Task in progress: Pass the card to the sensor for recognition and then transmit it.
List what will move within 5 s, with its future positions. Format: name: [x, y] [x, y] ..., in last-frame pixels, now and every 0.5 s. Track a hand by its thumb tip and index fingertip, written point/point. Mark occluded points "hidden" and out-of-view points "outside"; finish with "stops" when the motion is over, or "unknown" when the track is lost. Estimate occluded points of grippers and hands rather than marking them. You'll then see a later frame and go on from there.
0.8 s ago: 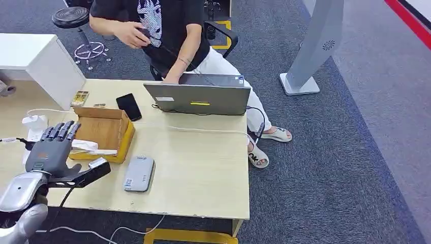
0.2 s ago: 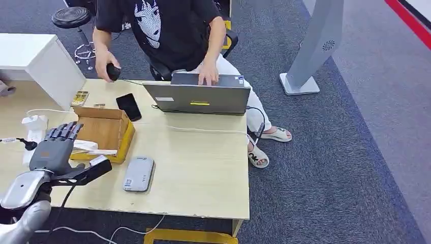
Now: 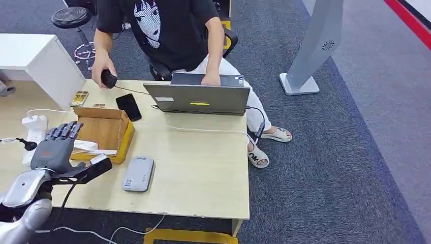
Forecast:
small brown card: [81, 152] [81, 152] [81, 152] hidden hidden hidden hidden hidden hidden hidden [97, 157]
black computer mouse: [108, 79] [130, 84] [116, 92] [134, 87] [151, 83] [160, 82] [157, 85] [153, 88] stops
grey robot hand: [82, 164]/[82, 124] [84, 162]/[82, 127] [85, 162]/[84, 127] [88, 162]/[88, 129] [91, 162]/[91, 131] [93, 162]/[93, 133] [93, 162]/[94, 137] [93, 162]/[95, 140] [94, 162]/[96, 143] [95, 160]/[96, 148] [95, 157]/[95, 150]
human hand on the left: [116, 75]/[105, 88] [136, 80]/[123, 90] [126, 92]/[108, 96] [142, 86]/[127, 91] [159, 79]/[146, 86] [159, 79]/[148, 87] [134, 91]/[124, 99] [110, 102]/[100, 110] [94, 109]/[85, 117] stops
human hand on the right: [201, 86]/[207, 91] [199, 88]/[203, 94] [177, 84]/[182, 90] [174, 81]/[175, 87] [171, 78]/[169, 84] [177, 76]/[175, 82] [198, 75]/[199, 81] [218, 74]/[223, 80] [230, 73]/[238, 79] stops

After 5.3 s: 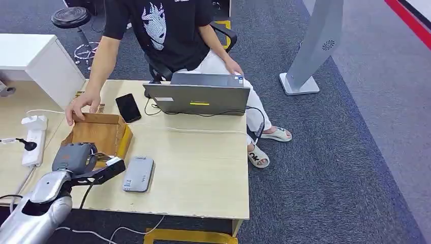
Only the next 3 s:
small brown card: [97, 156] [87, 140] [77, 123] [59, 104] [60, 95] [90, 99] [108, 102]
grey robot hand: [95, 157]/[95, 150] [83, 142]/[83, 133] [71, 126]/[71, 116] [54, 108]/[53, 97] [49, 105]/[45, 87] [63, 122]/[50, 88] [71, 133]/[53, 89]
human hand on the left: [92, 112]/[84, 119] [84, 112]/[75, 118] [75, 112]/[67, 116] [58, 98]/[56, 109] [62, 90]/[61, 104] [95, 92]/[91, 103] [115, 93]/[109, 102]

